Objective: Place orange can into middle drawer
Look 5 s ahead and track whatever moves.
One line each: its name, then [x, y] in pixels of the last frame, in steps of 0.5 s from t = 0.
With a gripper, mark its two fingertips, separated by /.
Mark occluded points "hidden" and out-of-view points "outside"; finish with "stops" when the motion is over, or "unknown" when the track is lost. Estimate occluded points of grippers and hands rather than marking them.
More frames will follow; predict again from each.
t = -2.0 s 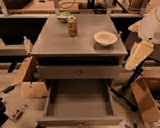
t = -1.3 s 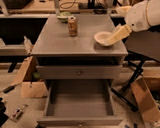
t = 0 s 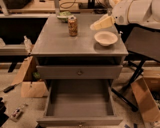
orange can: [72, 26] [72, 26] [72, 26] [72, 26] [72, 26] [73, 26] [74, 26] [76, 27] [78, 28] [82, 33] [86, 39]
robot gripper: [91, 27]/[106, 1] [84, 22]/[99, 2] [78, 22]/[91, 5] [71, 24]/[84, 10] [65, 26]/[76, 15] [64, 25]/[71, 17] [66, 25]/[71, 18] [68, 26]/[73, 19] [70, 27]/[76, 19] [75, 34]/[80, 23] [79, 40]/[84, 27]

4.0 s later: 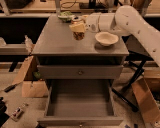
orange can: [78, 28] [82, 33] [86, 39] [84, 44] [84, 56] [84, 71] [82, 81] [80, 87] [78, 90] [76, 94] [74, 98]
robot gripper: [70, 27]/[76, 19] [75, 34]/[80, 23] [79, 40]/[84, 27] [77, 45]/[81, 34] [77, 57]/[81, 47] [78, 72]/[81, 62] [76, 82]/[79, 73] [74, 89]/[77, 79] [73, 92]/[76, 83] [71, 97]/[74, 88] [69, 100]/[72, 92]

